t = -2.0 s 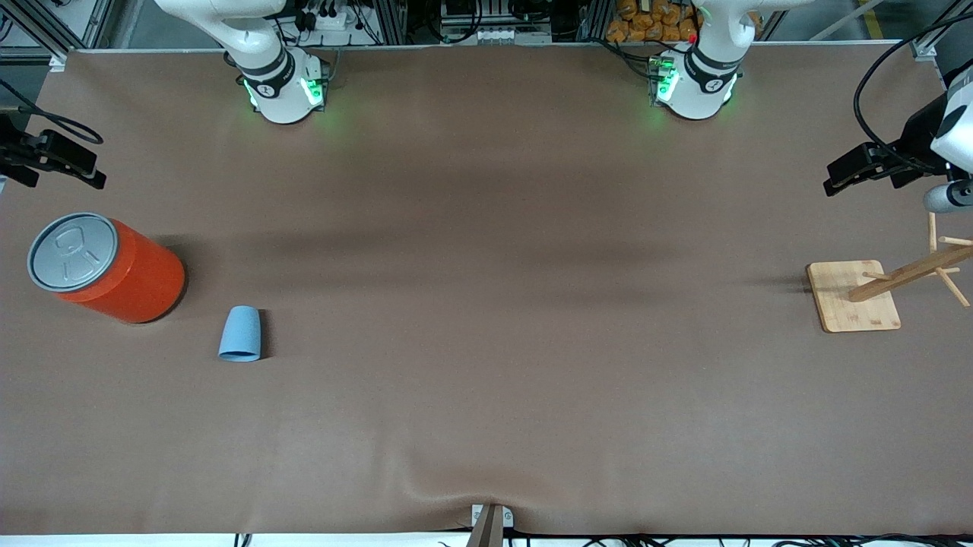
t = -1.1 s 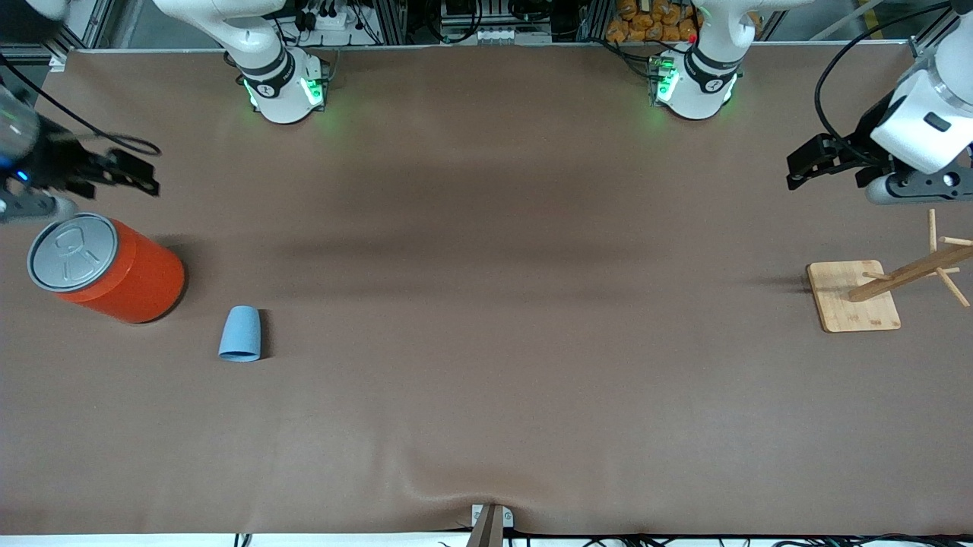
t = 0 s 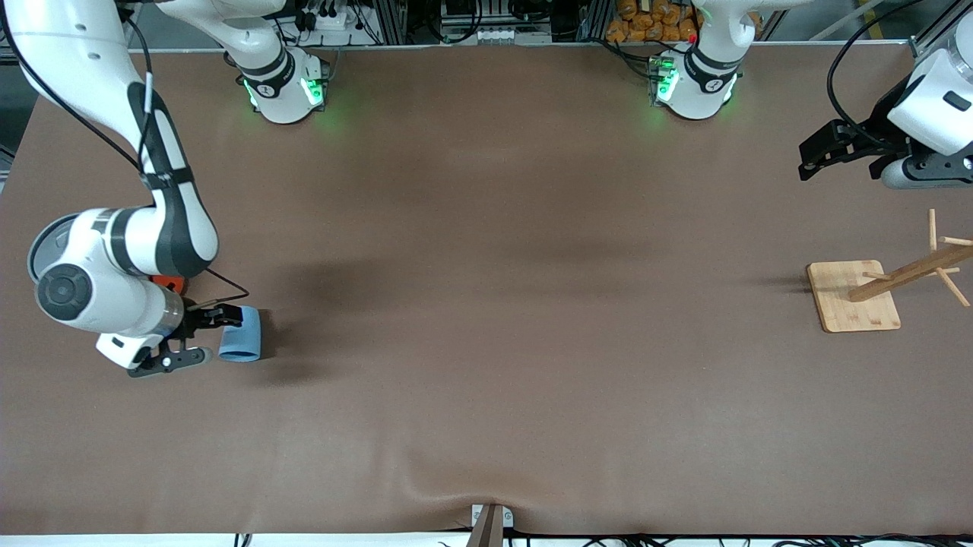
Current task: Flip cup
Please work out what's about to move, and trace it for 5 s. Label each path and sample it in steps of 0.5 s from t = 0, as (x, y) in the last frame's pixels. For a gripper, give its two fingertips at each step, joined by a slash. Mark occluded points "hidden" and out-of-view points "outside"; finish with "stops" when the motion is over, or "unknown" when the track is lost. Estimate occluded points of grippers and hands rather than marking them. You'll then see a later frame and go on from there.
light blue cup: (240, 334) (241, 334) (247, 331) (297, 318) (404, 304) (466, 293) (484, 290) (499, 304) (502, 311) (501, 309) (499, 301)
robot's left gripper: (803, 176)/(867, 174) (798, 177)/(862, 176) (793, 179)/(857, 178) (764, 189)/(822, 191) (726, 224)/(773, 226) (686, 262)/(723, 265) (655, 279)/(681, 286) (627, 282)/(647, 289) (591, 283)/(607, 288) (574, 300)/(587, 304) (542, 303)/(554, 304)
robot's right gripper: (191, 332)/(235, 322) (211, 345)/(252, 334) (232, 345)/(265, 333) (279, 340)/(307, 310) (408, 326)/(419, 289) (483, 312)/(481, 280) (497, 310)/(492, 282) (499, 314)/(500, 280) (464, 292)/(490, 260) (360, 265)/(407, 246) (241, 279)/(294, 270)

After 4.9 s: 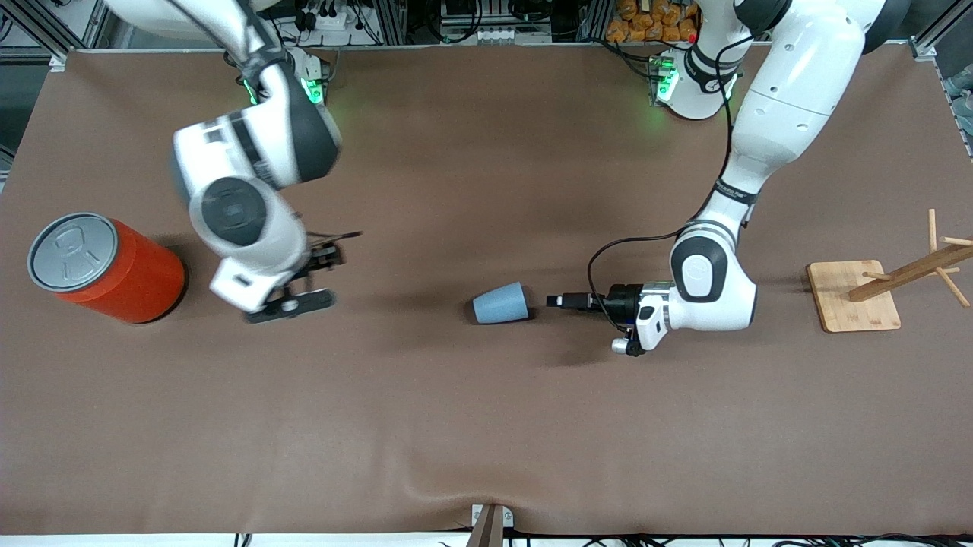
light blue cup: (500, 304) (497, 293) (493, 282) (487, 276) (486, 274) (497, 283) (573, 301) (668, 319) hidden hidden (722, 324)
robot's left gripper: (546, 302)/(559, 304) (522, 301)/(533, 298) (511, 297)/(521, 291) (501, 292)/(511, 282) (493, 287)/(502, 278) (501, 292)/(502, 291) (572, 308)/(573, 307) (661, 329)/(664, 329) (713, 334)/(716, 334) (719, 335)/(721, 335) (711, 337)/(737, 333)
robot's right gripper: (272, 276)/(324, 266) (177, 268)/(234, 262) (113, 257)/(171, 241) (55, 192)/(122, 180) (73, 186)/(135, 180) (43, 174)/(107, 170) (42, 177)/(107, 172) (30, 175)/(97, 175) (37, 169)/(102, 176) (51, 175)/(115, 180) (50, 175)/(115, 181)

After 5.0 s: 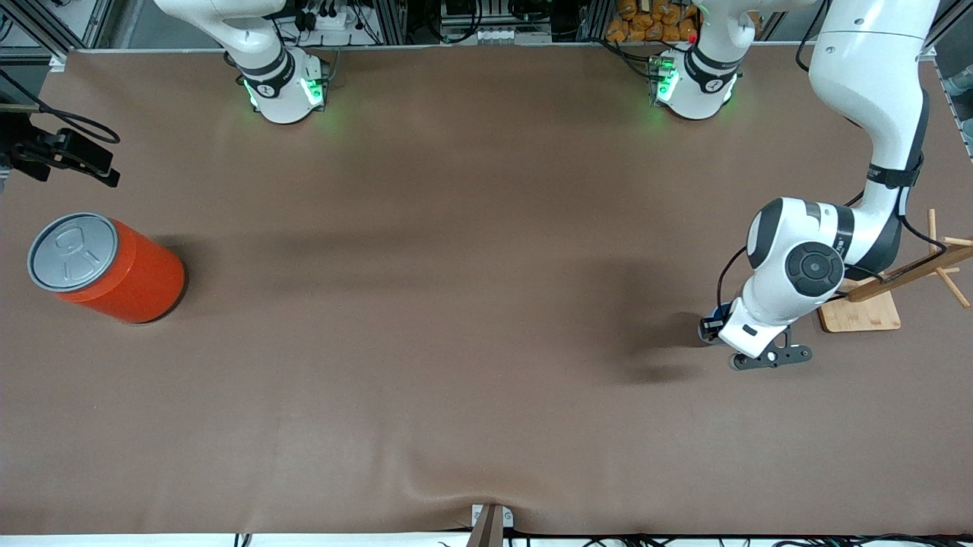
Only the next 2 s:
robot's left gripper: (711, 337)/(737, 333) (721, 338)/(768, 330) (753, 306)/(806, 295) (777, 255)/(838, 250) (832, 195)/(898, 192)

